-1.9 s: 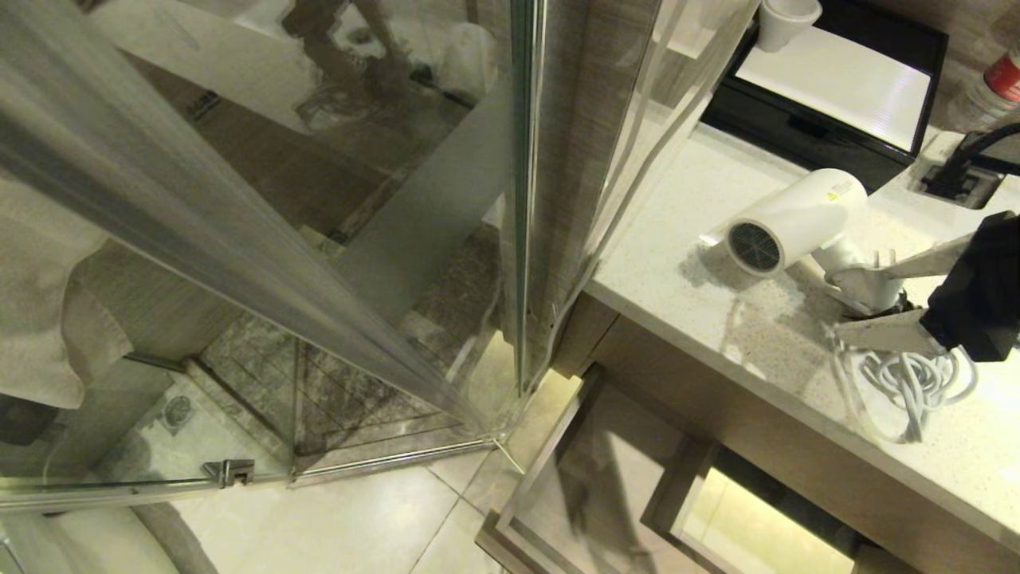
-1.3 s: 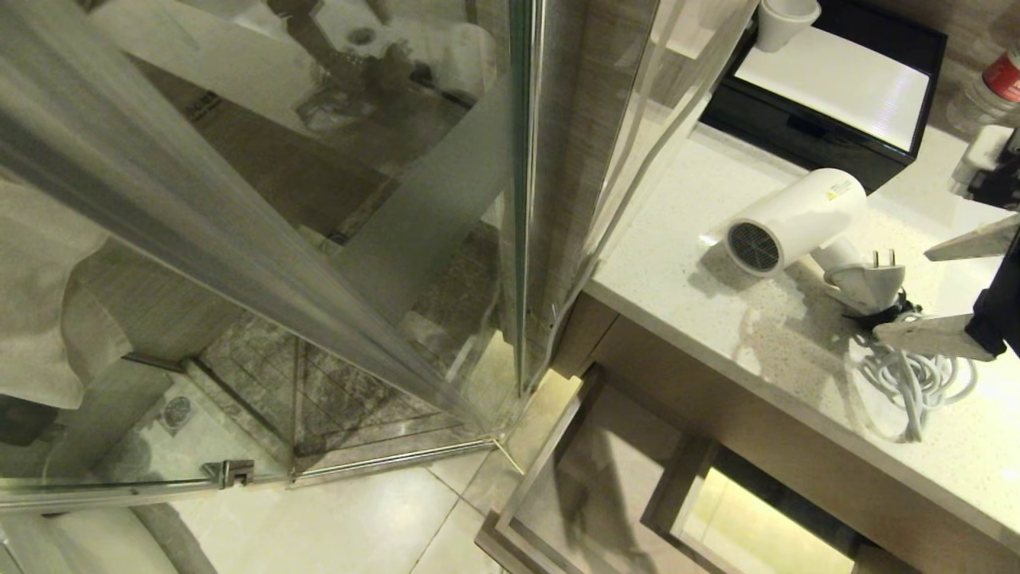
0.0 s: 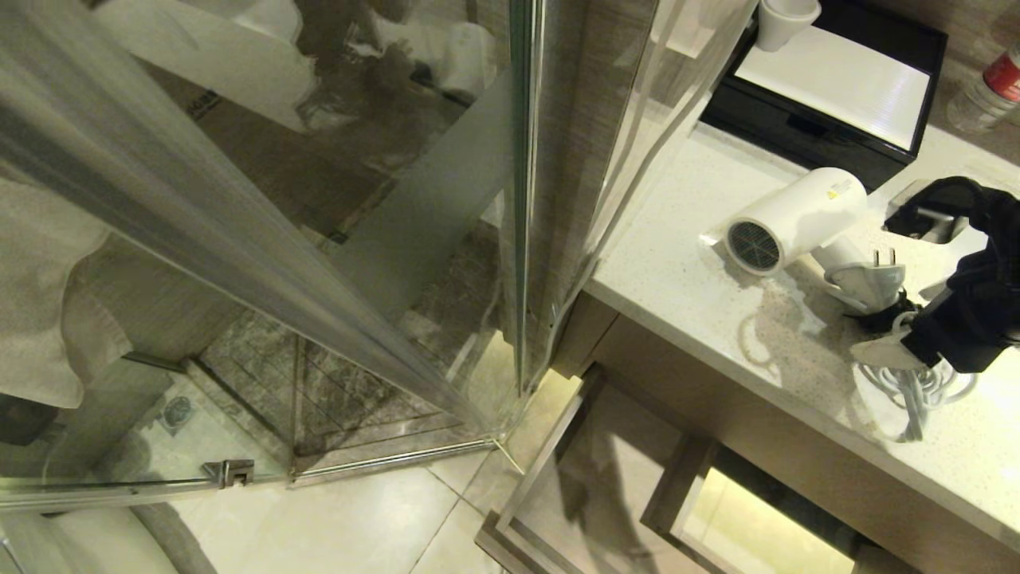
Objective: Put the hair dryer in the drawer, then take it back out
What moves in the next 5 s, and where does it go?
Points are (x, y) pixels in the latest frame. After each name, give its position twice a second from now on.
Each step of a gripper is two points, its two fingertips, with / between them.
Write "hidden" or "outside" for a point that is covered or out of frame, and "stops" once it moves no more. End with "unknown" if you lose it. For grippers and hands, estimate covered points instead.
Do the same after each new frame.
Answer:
white hair dryer with bundled cord: (841, 271) (841, 271) (841, 271) (841, 271) (841, 271) (841, 271) (845, 269) (849, 266) (867, 272) (890, 278) (926, 284)
robot's right gripper: (851, 351)/(923, 289) (810, 318)/(881, 263) (802, 325)/(870, 271) (804, 325)/(872, 271) (816, 326)/(887, 271) (828, 319)/(902, 266) (843, 313)/(890, 281) (850, 311)/(884, 288) (870, 307)/(905, 283) (909, 308)/(948, 282) (954, 326)/(998, 297)

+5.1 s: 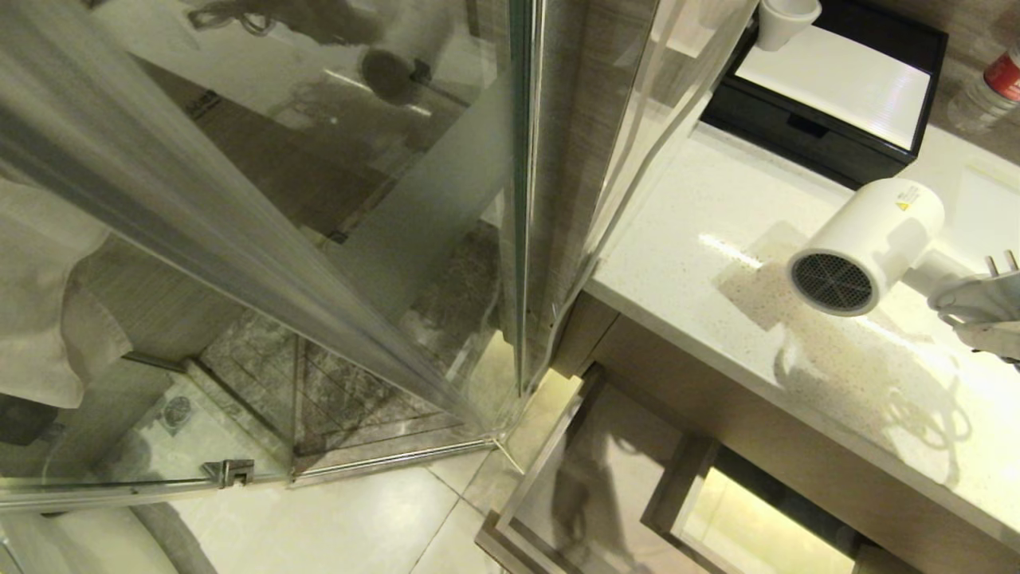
white hair dryer with bundled cord: (937, 285) (982, 304) (1010, 338) (1007, 360) (1007, 377) (1007, 390) (1006, 397) (1005, 403) (1004, 407) stops
wide light wooden drawer: (709, 534) (711, 531) (720, 512) (730, 488) (728, 459) (725, 438) (720, 431) (715, 424) (697, 413) (668, 398) (656, 391)
robot's right gripper: (966, 325)/(1012, 295) outside outside outside outside outside outside outside outside outside outside

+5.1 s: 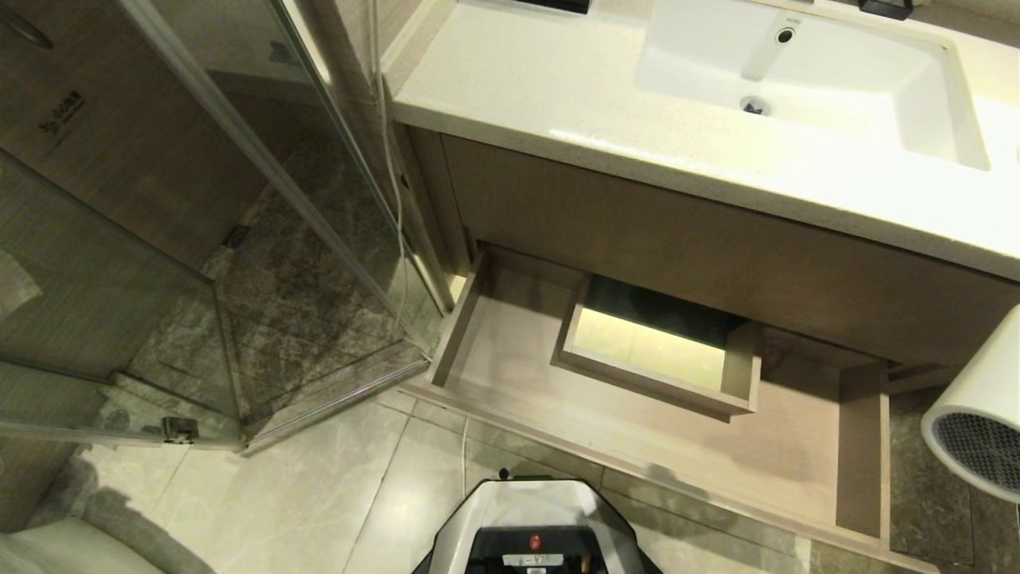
white hair dryer with bundled cord: (1001, 411) (1001, 417) (998, 426) (994, 439) (993, 448) (993, 452) (991, 458) (991, 463) (988, 470) (985, 479) (960, 444)
wide light wooden drawer: (657, 391) (600, 371) (583, 370) (585, 369) (588, 367) (591, 363) (593, 357) (598, 350) (606, 343) (609, 357) (612, 367)

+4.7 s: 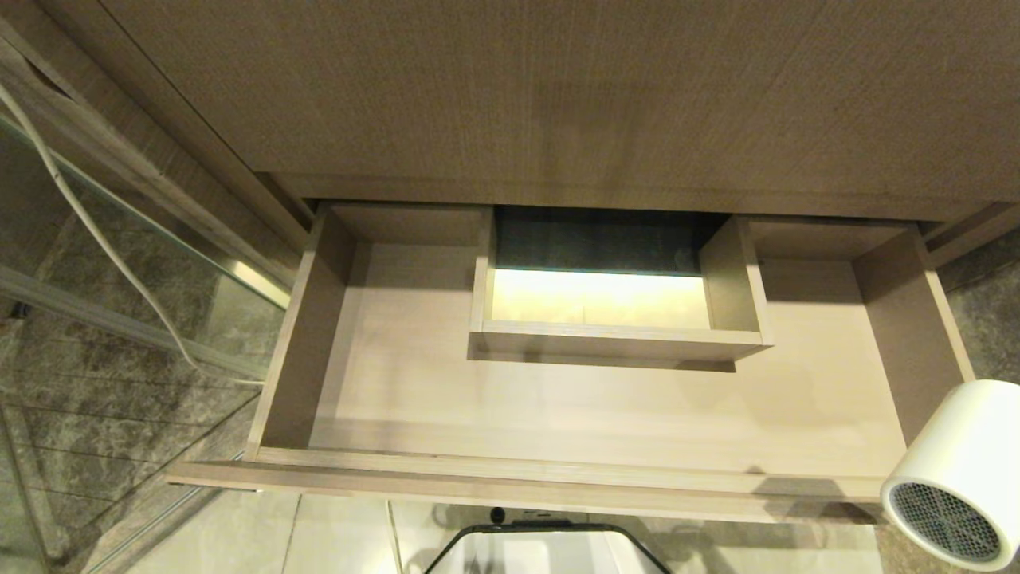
white hair dryer with bundled cord: (983, 482) (949, 425) (907, 364) (871, 318) (862, 314) (849, 319) (836, 324) (827, 327) stops
robot's right gripper: outside outside (924, 403)/(968, 392) (872, 326)/(906, 319) (869, 331)/(900, 323) (842, 317)/(873, 308) (842, 314)/(907, 295) (932, 313)/(982, 299) outside outside (1017, 544)/(1018, 543)

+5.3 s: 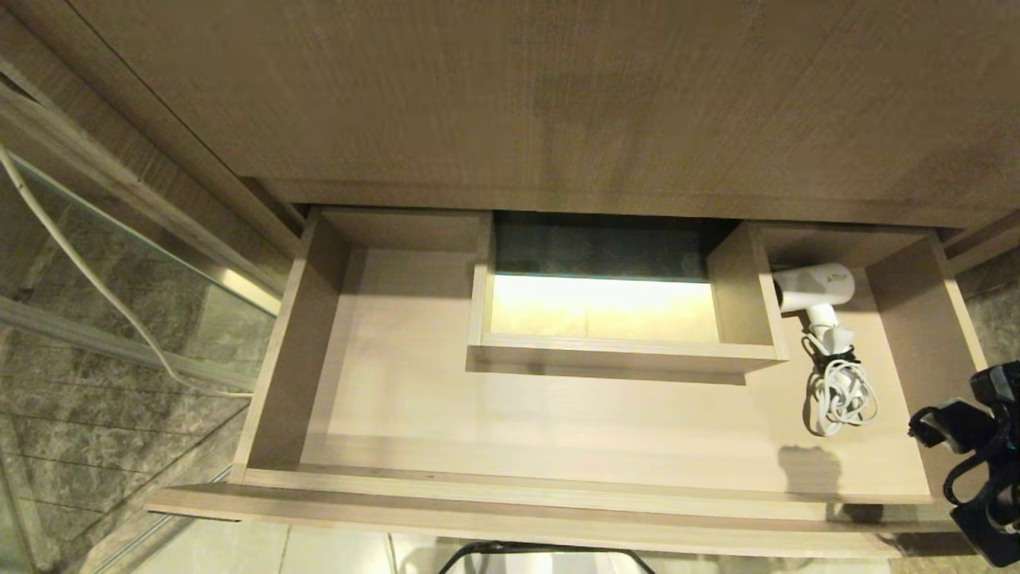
white hair dryer with bundled cord: (827, 327) (827, 327) (827, 327) (827, 327) (827, 327) (827, 327) (825, 323) (818, 299) (806, 245) (798, 210) hidden
wide light wooden drawer: (615, 375) (615, 375) (615, 375) (615, 375) (615, 375) (615, 375) (615, 371) (615, 345) (613, 285) (612, 239) (612, 214)
robot's right gripper: (1011, 525)/(1014, 524) (1016, 480)/(1018, 479) outside outside outside outside outside outside (989, 393)/(992, 393) (978, 269)/(981, 269) (974, 294)/(977, 294)

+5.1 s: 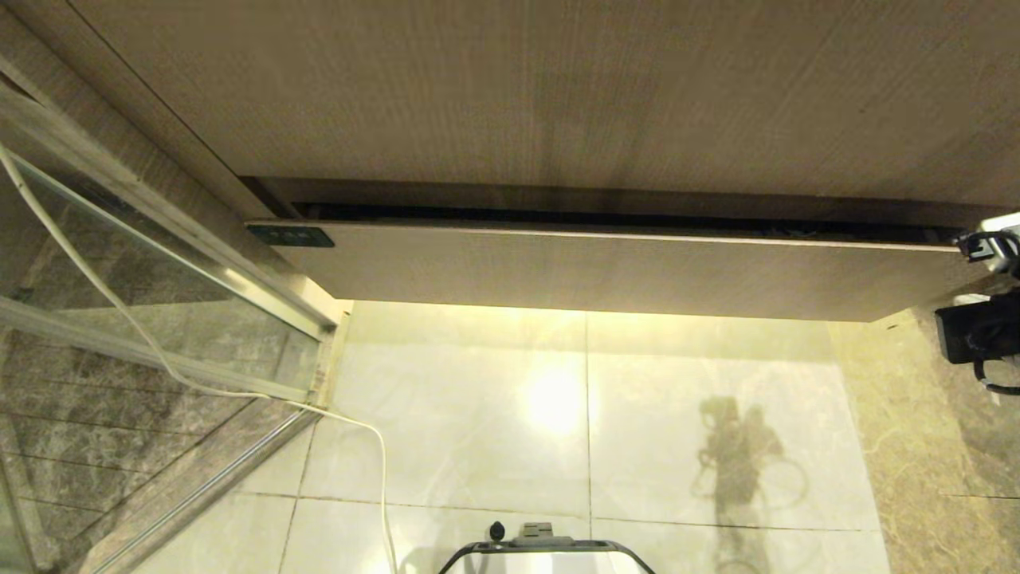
robot's right gripper: (973, 299)/(976, 299) (929, 299)/(932, 299) (881, 263)/(884, 262) (873, 232)/(875, 231) (865, 291)/(868, 290) (898, 352)/(900, 351) outside outside outside stops

